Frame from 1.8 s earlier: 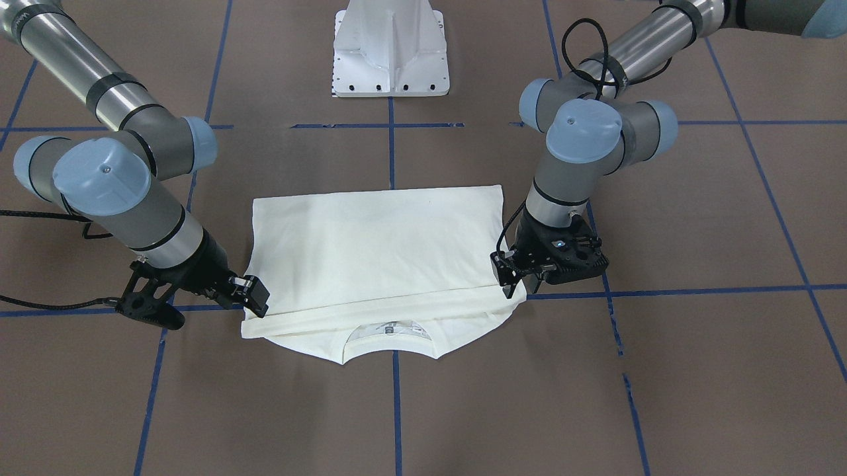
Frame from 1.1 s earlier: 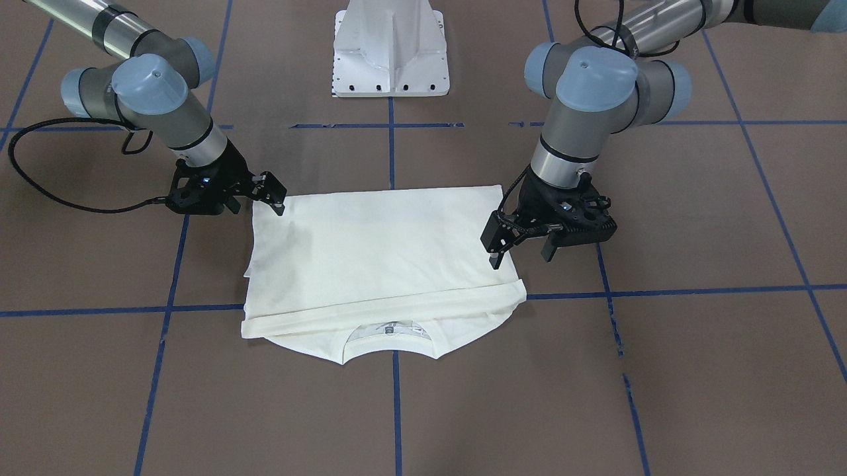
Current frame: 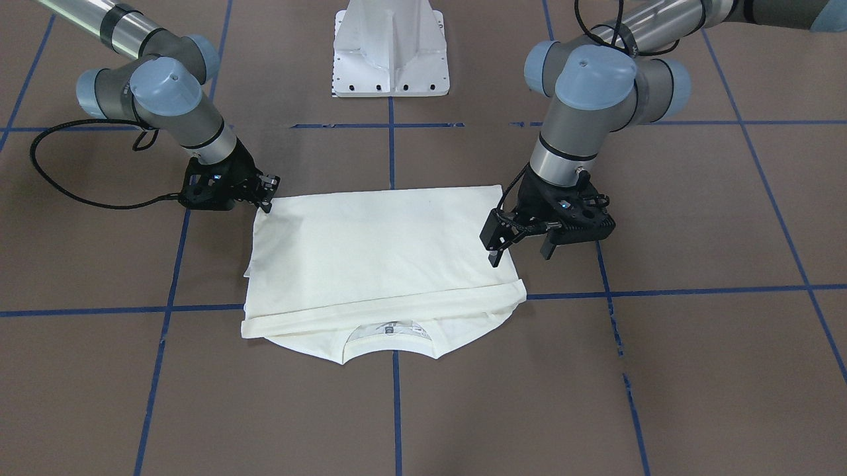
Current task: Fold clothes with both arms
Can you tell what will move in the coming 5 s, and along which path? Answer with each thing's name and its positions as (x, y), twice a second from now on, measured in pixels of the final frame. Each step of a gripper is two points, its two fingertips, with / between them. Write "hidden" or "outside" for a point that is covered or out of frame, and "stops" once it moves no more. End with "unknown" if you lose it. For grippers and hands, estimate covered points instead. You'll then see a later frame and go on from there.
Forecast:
white T-shirt: (383, 270) (342, 212) (325, 187) (323, 181) (323, 181) (323, 181) (323, 181) (343, 195) (366, 222) (385, 247) (386, 255)
robot's left gripper: (542, 257)/(494, 263) (544, 253)/(497, 258) (541, 241)/(494, 245) (495, 200)/(454, 206) (473, 176)/(438, 186) (468, 179)/(448, 186) (458, 179)/(458, 180) (474, 216)/(474, 216) (496, 287)/(495, 287) (466, 352)/(466, 352) (463, 378)/(462, 378)
robot's right gripper: (267, 206)/(266, 206) (265, 122)/(264, 122) (280, 69)/(273, 70) (283, 85)/(250, 90) (274, 100)/(236, 105) (273, 102)/(234, 107) (272, 104)/(233, 108) (270, 106)/(232, 110) (266, 114)/(227, 117) (257, 128)/(218, 128) (259, 137)/(221, 137)

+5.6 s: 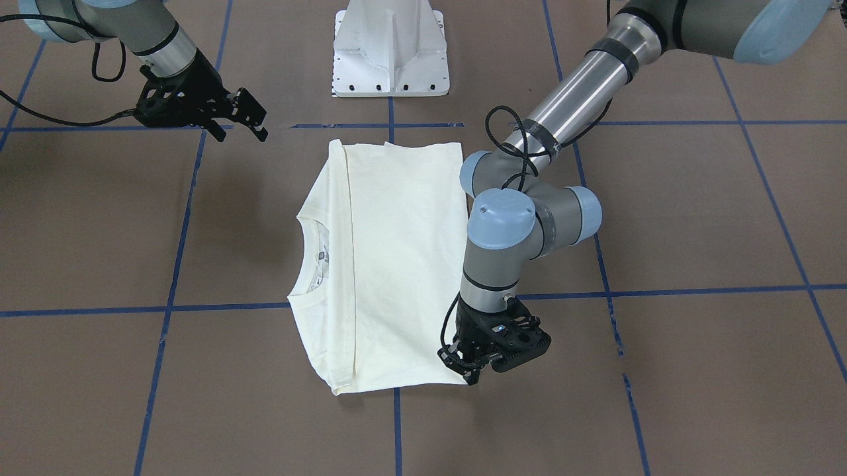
robot's left gripper: (473, 382)/(472, 383) (482, 382)/(472, 386) (502, 340)/(456, 352) (533, 247)/(483, 250) (534, 180)/(483, 179) (534, 178)/(484, 177) (534, 178)/(483, 178) (530, 178)/(481, 177) (524, 175)/(475, 174) stops
robot's right gripper: (265, 140)/(226, 140) (268, 141)/(230, 142) (285, 149)/(245, 148) (341, 162)/(297, 158) (358, 160)/(315, 160) (356, 162)/(313, 162) (347, 164)/(305, 164) (336, 168)/(293, 168) (314, 175)/(270, 175) (306, 176)/(260, 176) (328, 204)/(279, 206)

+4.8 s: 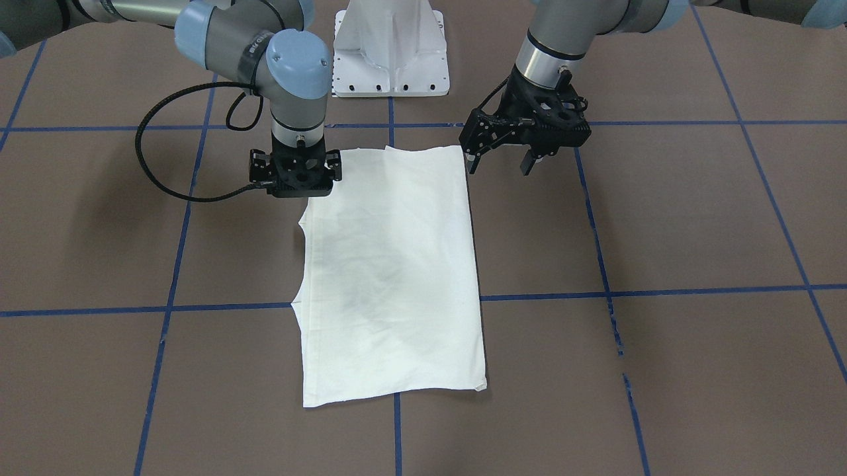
robot's left gripper: (521, 173)/(472, 171) (517, 176)/(469, 174) (477, 169)/(439, 175) (472, 159)/(440, 170) (468, 156)/(442, 165) (463, 159)/(447, 165) (465, 158)/(449, 164) (461, 156)/(450, 161) (453, 152)/(452, 152) (452, 143)/(451, 143) (451, 141)/(450, 142)
robot's right gripper: (319, 189)/(271, 191) (336, 213)/(286, 216) (334, 185)/(283, 191) (333, 175)/(281, 181) (331, 176)/(279, 181) (330, 177)/(278, 182) (329, 177)/(277, 182) (329, 177)/(277, 182) (330, 176)/(277, 181) (347, 167)/(300, 165) (349, 164)/(310, 154)

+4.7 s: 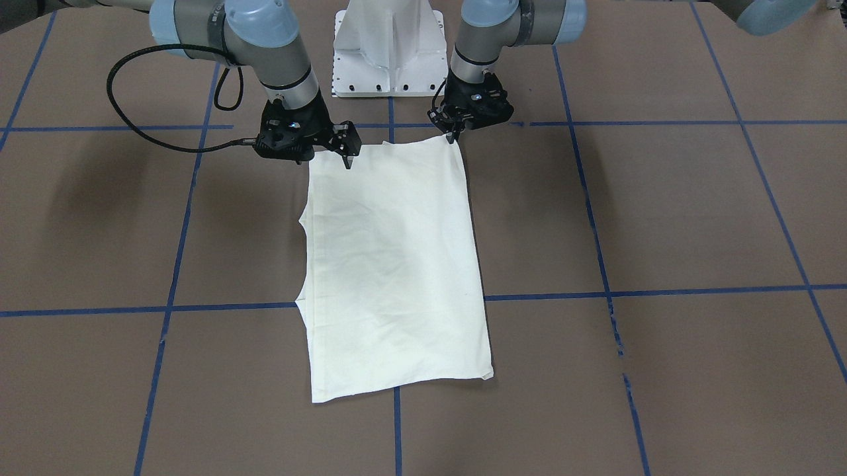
white T-shirt: (393, 268) (393, 268) (393, 268) (393, 268) (393, 268) (393, 268) (393, 257) (394, 234) (394, 211) (395, 204) (395, 217)
robot's left gripper: (451, 142)/(450, 142) (451, 142)/(450, 142) (450, 142)/(449, 142) (450, 142)/(449, 142) (450, 142)/(449, 142) (451, 142)/(450, 143) (451, 143)/(450, 143) (447, 135)/(446, 135) (445, 93)/(444, 94) (445, 75)/(443, 75) (456, 115)/(455, 115)
robot's right gripper: (348, 166)/(305, 160) (349, 164)/(311, 153) (348, 165)/(311, 154) (346, 168)/(309, 157) (346, 169)/(313, 158) (345, 170)/(319, 161) (338, 168)/(336, 167) (342, 162)/(340, 162) (343, 110)/(340, 110) (345, 99)/(343, 99) (332, 141)/(330, 140)

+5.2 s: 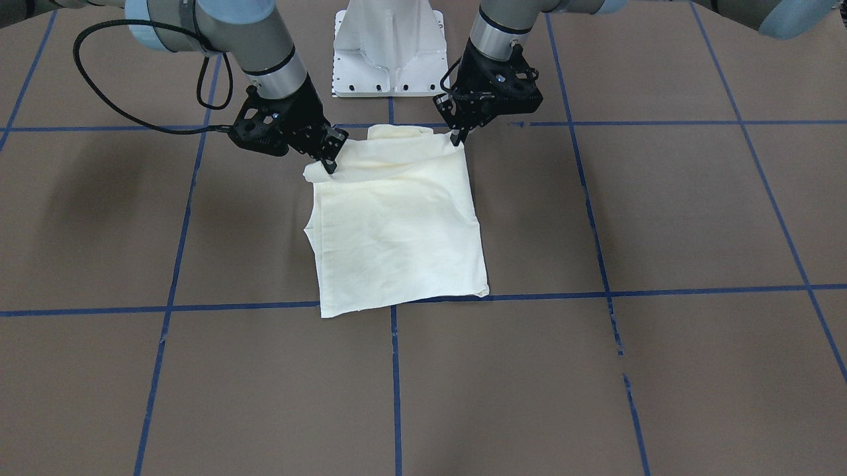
white T-shirt: (396, 223) (398, 238) (399, 252) (399, 258) stops
robot's left gripper: (457, 145)/(456, 145) (467, 209)/(466, 210) (455, 245)/(454, 246) (463, 266)/(462, 267) (473, 283)/(471, 284) (503, 287)/(461, 293) (478, 265)/(435, 261) (458, 265)/(420, 257) (445, 248)/(410, 234) (460, 226)/(427, 207) (450, 199)/(420, 179)
robot's right gripper: (332, 171)/(330, 170) (339, 247)/(336, 246) (337, 274)/(334, 273) (332, 281)/(328, 279) (323, 298)/(288, 280) (305, 300)/(262, 281) (264, 294)/(218, 280) (218, 304)/(171, 290) (207, 306)/(160, 291) stops

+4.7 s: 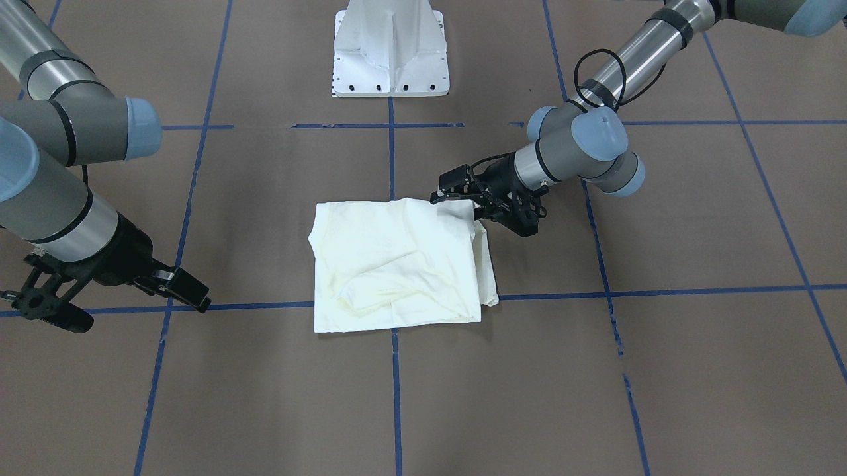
robot's left gripper: (462, 216)/(431, 197) (446, 194)/(416, 174) (440, 196)/(410, 176) (435, 207)/(403, 189) (450, 182)/(421, 163) (436, 152)/(410, 133) (463, 137)/(438, 115) (596, 191)/(567, 167) outside/(786, 238) outside outside
robot's right gripper: (205, 306)/(158, 291) (203, 307)/(156, 292) (203, 307)/(157, 292) (203, 309)/(156, 294) (203, 309)/(156, 294) (201, 311)/(154, 295) (193, 311)/(145, 297) (114, 313)/(58, 308) outside outside outside

